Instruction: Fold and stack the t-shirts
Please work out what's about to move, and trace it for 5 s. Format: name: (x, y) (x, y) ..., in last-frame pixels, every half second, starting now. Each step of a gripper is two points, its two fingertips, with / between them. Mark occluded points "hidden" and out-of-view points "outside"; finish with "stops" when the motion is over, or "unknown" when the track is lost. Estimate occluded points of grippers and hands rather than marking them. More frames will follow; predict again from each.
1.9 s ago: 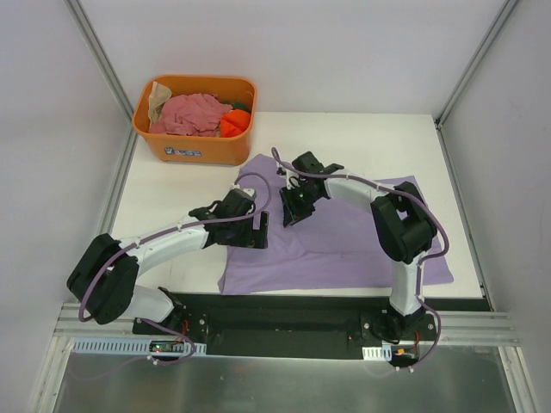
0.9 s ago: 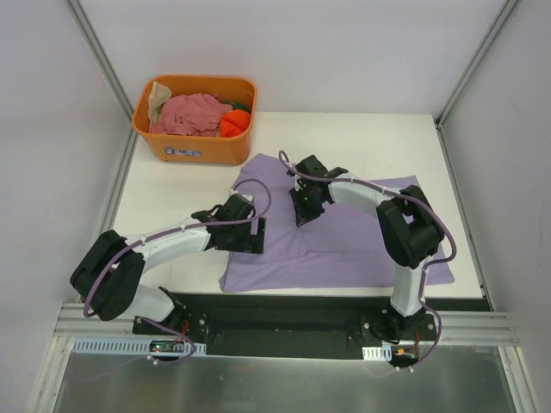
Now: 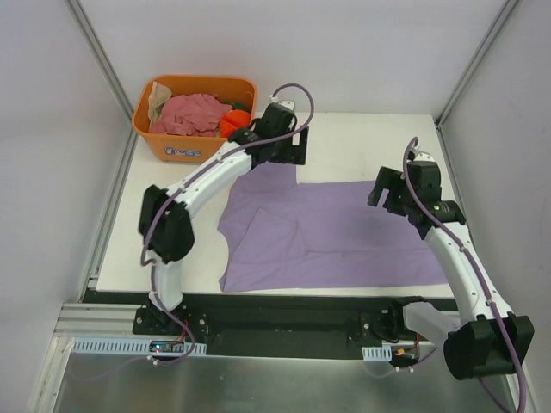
robot's left gripper: (272, 155)/(302, 159) (268, 155)/(294, 158) (268, 160)/(287, 157) (272, 166)/(286, 164) (278, 172)/(284, 171) (279, 170)/(279, 170) (282, 168)/(283, 168) (281, 168)/(282, 168) (281, 169)/(281, 169) (278, 171)/(279, 171) (281, 184)/(281, 184)
robot's right gripper: (371, 197)/(400, 205) (375, 207)/(404, 214) (369, 207)/(397, 215) (366, 211)/(394, 218) (367, 210)/(394, 218) (380, 199)/(407, 210) (407, 176)/(429, 186) (405, 180)/(422, 187) (411, 181)/(417, 183) (410, 183)/(410, 183) (407, 194)/(407, 194)

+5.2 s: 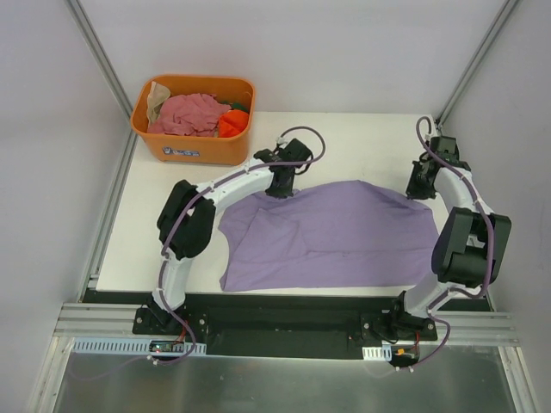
purple t-shirt: (333, 237) (334, 246) (334, 249) stops
robot's left gripper: (278, 195)/(279, 195) (267, 219)/(267, 219) (262, 221)/(262, 221) (261, 236)/(264, 236) (242, 244)/(274, 249) (271, 230)/(300, 238) (273, 262)/(301, 272) (264, 283)/(290, 298) (290, 236)/(318, 245) (268, 253)/(296, 261) (224, 273)/(255, 279)
robot's right gripper: (410, 197)/(410, 197) (422, 207)/(422, 207) (428, 208)/(428, 208) (429, 212)/(432, 213) (422, 216)/(451, 231) (378, 214)/(398, 230) (378, 218)/(398, 234) (380, 219)/(402, 236) (380, 216)/(400, 232) (380, 228)/(402, 245) (384, 230)/(407, 247)

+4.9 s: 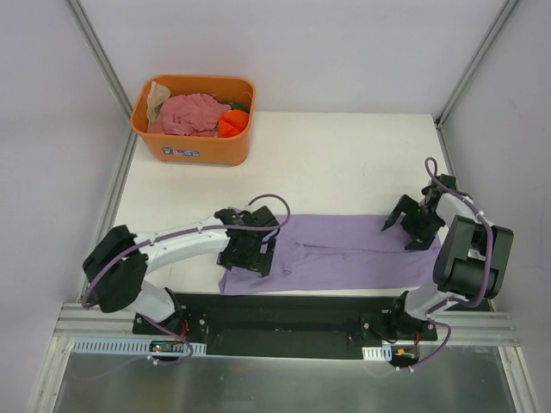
purple t-shirt: (333, 252) (333, 252) (332, 254) (326, 260) (324, 258) (355, 233) (372, 217) (360, 217) (336, 211) (326, 205) (326, 205)
robot's left gripper: (232, 268)/(263, 275) (231, 260)/(264, 263) (246, 263)/(276, 262) (233, 271)/(263, 269) (242, 262)/(272, 257) (295, 192)/(320, 186) (305, 167)/(329, 161) (327, 183)/(349, 179) (301, 148)/(319, 138) (299, 149)/(318, 140) (285, 241)/(309, 245)
robot's right gripper: (384, 230)/(406, 247) (384, 227)/(406, 243) (379, 218)/(402, 232) (376, 220)/(399, 233) (356, 225)/(380, 235) (383, 219)/(403, 237) (385, 227)/(406, 246) (361, 243)/(386, 258) (303, 256)/(328, 260) (315, 248)/(341, 247) (341, 273)/(371, 276)

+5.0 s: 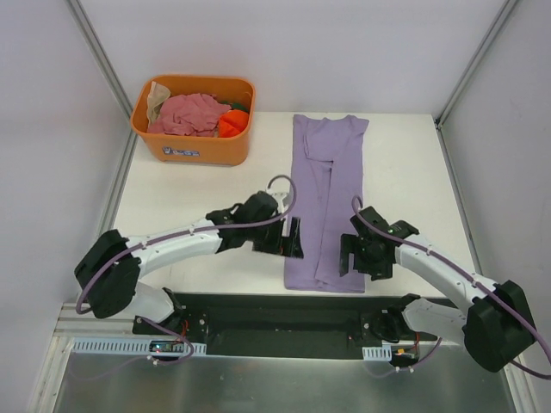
purple t-shirt: (326, 205) (326, 205) (326, 205) (324, 209) (321, 214) (320, 195) (321, 188) stops
robot's left gripper: (279, 251)/(303, 254) (280, 280)/(290, 281) (283, 277)/(283, 277) (278, 280)/(279, 280) (277, 288)/(278, 288) (292, 214)/(292, 214) (288, 178)/(289, 178) (277, 179)/(300, 177) (258, 209)/(284, 205) (273, 231)/(284, 229) (281, 230)/(281, 230)
robot's right gripper: (343, 274)/(371, 278) (352, 283)/(371, 287) (366, 287)/(366, 287) (363, 288)/(363, 288) (353, 297)/(353, 297) (353, 227)/(353, 227) (357, 192)/(357, 192) (349, 182)/(364, 187) (351, 210)/(375, 220) (343, 233)/(363, 247) (347, 233)/(360, 243)

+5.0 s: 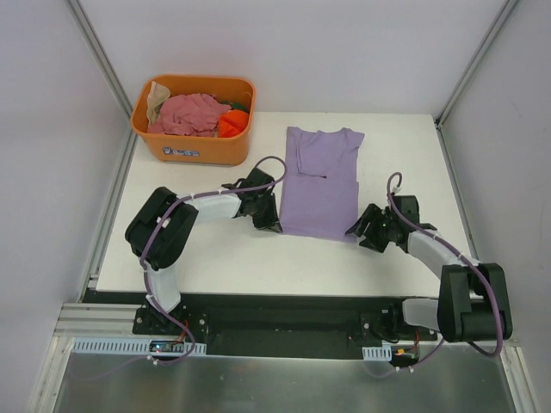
purple t-shirt: (321, 186) (319, 191) (307, 216) (301, 243) (302, 236) (300, 227) (295, 221) (296, 221) (277, 221) (201, 212) (168, 200)
robot's left gripper: (281, 230)/(281, 230) (280, 232)/(280, 231) (258, 237)/(259, 237) (255, 218)/(256, 218) (268, 194)/(268, 194) (269, 186)/(270, 185) (247, 191)/(274, 186) (254, 217)/(276, 213) (244, 222)/(245, 222) (166, 211)/(167, 210) (135, 193)/(136, 193)
robot's right gripper: (347, 233)/(360, 242) (351, 242)/(351, 242) (349, 258)/(349, 258) (350, 246)/(350, 246) (358, 222)/(358, 222) (353, 204)/(358, 207) (352, 195)/(374, 205) (362, 219)/(387, 227) (366, 221)/(392, 228) (369, 220)/(396, 228) (372, 221)/(400, 229)

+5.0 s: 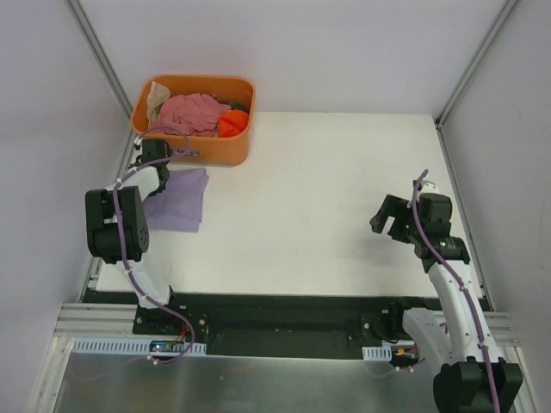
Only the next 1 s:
robot's left gripper: (137, 194)/(138, 194) (112, 178)/(142, 172) (198, 204)/(221, 193)
robot's right gripper: (372, 221)/(399, 229) (376, 223)/(404, 232) (383, 218)/(411, 229)

